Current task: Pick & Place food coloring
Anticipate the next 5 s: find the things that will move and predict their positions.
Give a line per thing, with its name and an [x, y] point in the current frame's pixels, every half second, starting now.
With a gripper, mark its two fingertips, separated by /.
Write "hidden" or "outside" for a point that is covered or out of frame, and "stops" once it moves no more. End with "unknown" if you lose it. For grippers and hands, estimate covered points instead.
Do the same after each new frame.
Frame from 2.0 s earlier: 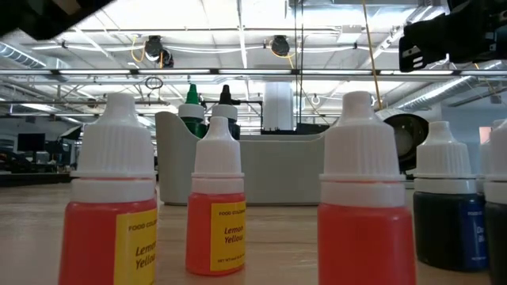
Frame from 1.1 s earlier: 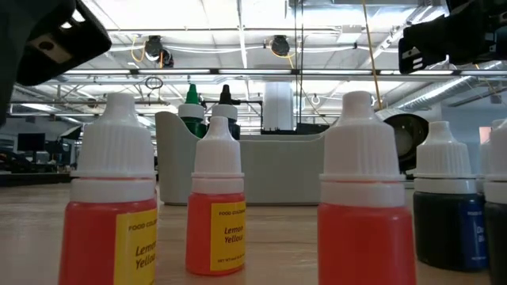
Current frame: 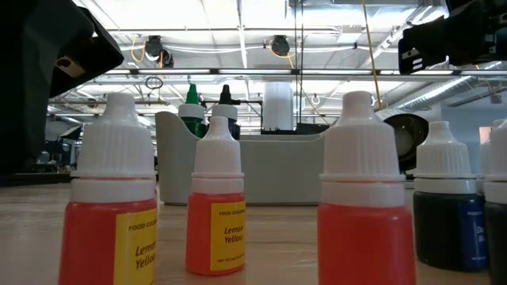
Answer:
small dark green food coloring bottle: hidden hidden hidden hidden [303, 2] [315, 50] [301, 112] [304, 134] [311, 142] hidden hidden
robot's left gripper: [31, 182]/outside [26, 184]/outside outside outside outside [319, 46]/[321, 42] [303, 106]/[305, 105] [306, 137]/[307, 136] [311, 132]/[312, 132] [312, 159]/[312, 160] [319, 137]/[322, 136]

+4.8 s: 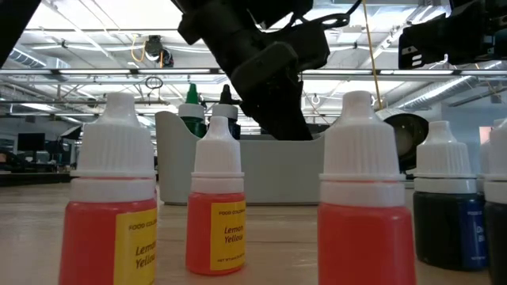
small dark purple food coloring bottle: [496, 188] [496, 188] [496, 188] [496, 188] [496, 188] [496, 188] [496, 188] [496, 188] [496, 188] [496, 188] [498, 154]
robot's left gripper: [313, 158]/[314, 159] [273, 5]/outside outside [147, 46]/[146, 44] [152, 51]/[149, 50] [154, 37]/[151, 35] stops
robot's right gripper: [406, 32]/[406, 32] [405, 35]/[405, 35] [403, 41]/[403, 41] [393, 10]/[393, 10] outside outside outside/[454, 36] outside/[471, 136] outside/[448, 140] outside/[456, 171] outside/[455, 193]

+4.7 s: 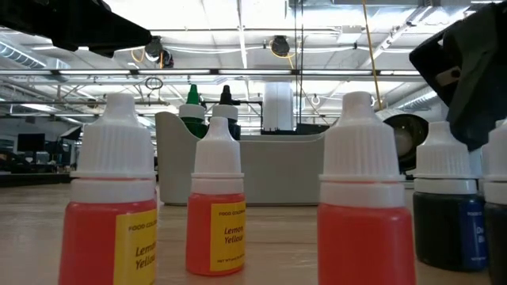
small dark purple food coloring bottle: [496, 188] [500, 131] [503, 73] [361, 35] [276, 97] hidden hidden hidden hidden hidden hidden
robot's right gripper: outside/[453, 165] outside/[458, 187] outside outside [266, 109]/[266, 109] [265, 147]/[265, 146] [255, 143]/[257, 142] [258, 151]/[259, 151] [260, 154]/[261, 154] [261, 159]/[263, 158] [333, 47]/[328, 50]

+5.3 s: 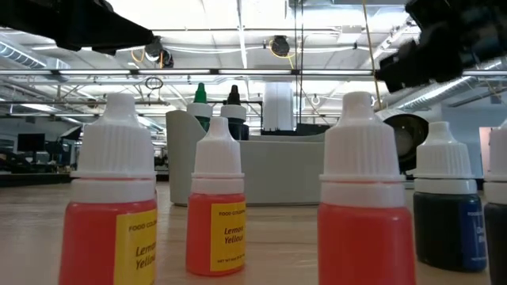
red food coloring bottle with yellow label: [132, 193] [132, 193] [132, 193] [132, 193] [132, 193] [132, 193] hidden [207, 8] [266, 42] [304, 102] [300, 130]
robot's left gripper: [156, 37]/[153, 36] outside outside [213, 45]/[78, 19] [185, 166]/[89, 178] [170, 193]/[107, 206] [158, 194]/[123, 201] outside outside [310, 104]/[311, 102] [301, 130]/[299, 130]
robot's right gripper: [376, 76]/[375, 76] [410, 74]/[410, 74] [408, 34]/[408, 34] [411, 49]/[410, 49] stops

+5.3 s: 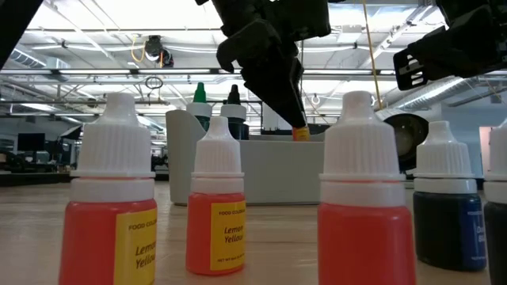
dark food coloring bottle with blue label: [448, 203] [448, 203] [448, 203] [448, 203] [448, 203] [448, 203] [448, 203] [448, 203] [448, 203] [453, 203] [444, 166]
robot's left gripper: [304, 128]/[301, 129] [301, 149]/[298, 151] [300, 147]/[295, 150] outside outside [144, 31]/[143, 30] [146, 39]/[143, 36] [144, 38]/[141, 36] [142, 45]/[141, 44] stops
robot's right gripper: [410, 50]/[410, 50] [410, 52]/[410, 52] [410, 53]/[410, 53] [410, 55]/[410, 55] [410, 53]/[410, 53] [400, 41]/[400, 41] outside outside/[399, 2] [493, 145]/[377, 143] outside/[402, 193] [492, 217]/[391, 199]

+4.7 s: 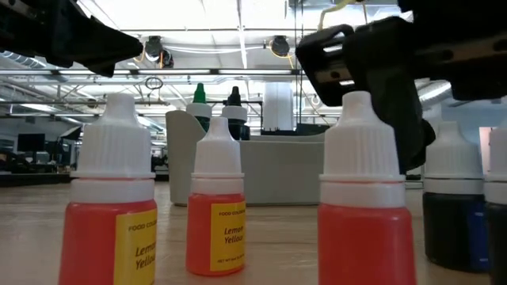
dark food coloring bottle with blue label: [456, 203] [436, 141] [415, 80] [339, 88] [289, 113] [295, 132] [290, 135] [289, 145] hidden hidden hidden
robot's right gripper: [504, 228]/[394, 206] [471, 212]/[404, 201] [454, 153]/[419, 152] [289, 59]/[286, 59] [287, 120]/[285, 119] [297, 135]/[295, 134] [290, 136]/[287, 136] [290, 150]/[287, 149] [289, 149]/[285, 148] [294, 117]/[290, 117] [381, 31]/[378, 33]

